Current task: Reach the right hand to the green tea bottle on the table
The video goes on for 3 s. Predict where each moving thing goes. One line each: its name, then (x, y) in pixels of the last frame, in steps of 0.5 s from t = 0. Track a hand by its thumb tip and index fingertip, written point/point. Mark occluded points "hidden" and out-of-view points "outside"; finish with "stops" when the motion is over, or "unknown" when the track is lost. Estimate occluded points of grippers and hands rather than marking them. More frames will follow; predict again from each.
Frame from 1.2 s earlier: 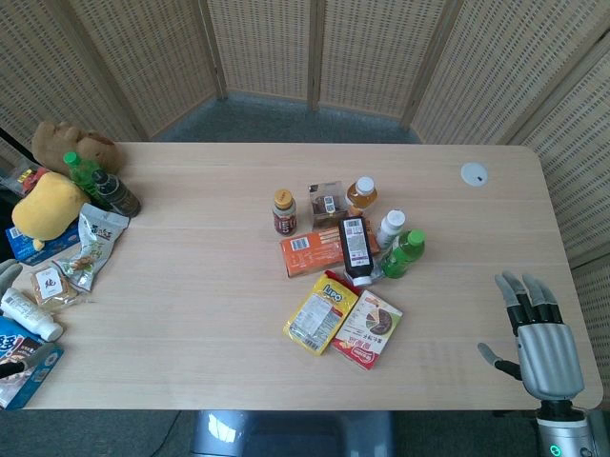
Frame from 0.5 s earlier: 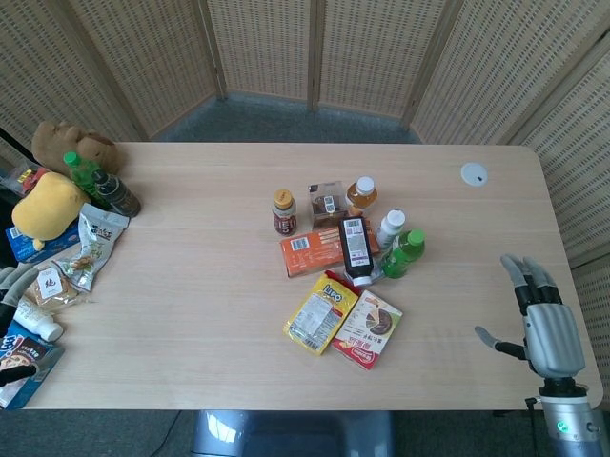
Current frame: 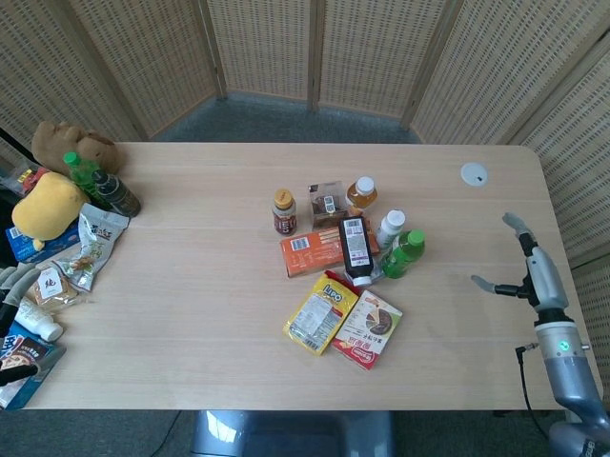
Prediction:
green tea bottle: (403, 254) (403, 254) (403, 254) (404, 254) (405, 249) (412, 242) (421, 235)
right robot hand: (473, 277)/(504, 218) (436, 265)/(464, 215) (407, 267)/(437, 221) (394, 260)/(425, 216) (398, 250)/(427, 217) (404, 244)/(429, 217) (416, 241)/(439, 210)

